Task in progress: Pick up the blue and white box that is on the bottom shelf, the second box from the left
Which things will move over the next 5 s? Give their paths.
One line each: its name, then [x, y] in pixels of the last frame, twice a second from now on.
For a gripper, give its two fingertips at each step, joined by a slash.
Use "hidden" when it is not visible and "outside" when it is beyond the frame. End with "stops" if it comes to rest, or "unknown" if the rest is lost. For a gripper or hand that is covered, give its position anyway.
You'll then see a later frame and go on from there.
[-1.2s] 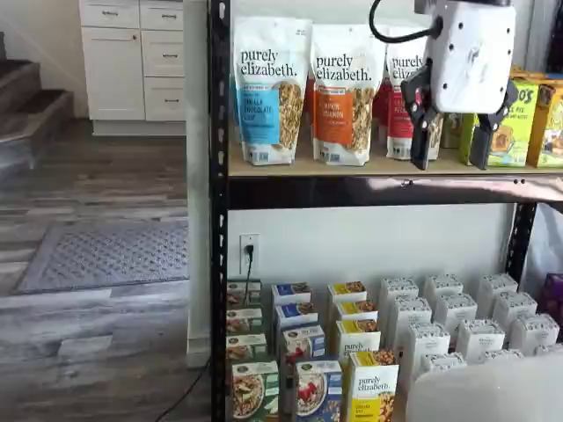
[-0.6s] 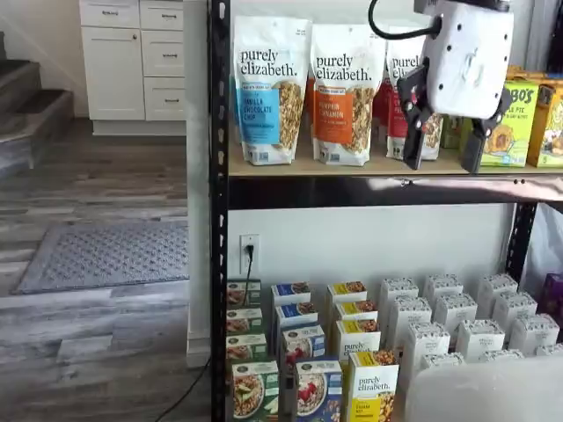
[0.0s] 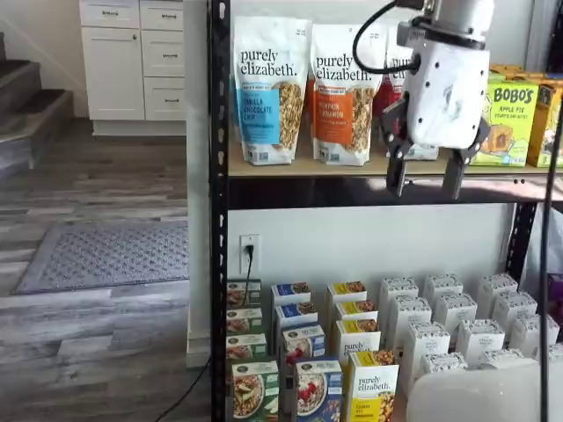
robot gripper: [397, 195]/[452, 198] [373, 232]/[426, 236] [357, 265]/[409, 266] [345, 288]/[394, 288] [333, 309]/[379, 309] [324, 332]/[370, 334] [319, 350]/[362, 351] [316, 363]/[358, 363] [313, 371]/[354, 370] [307, 377]/[348, 375] [302, 383]/[342, 381]

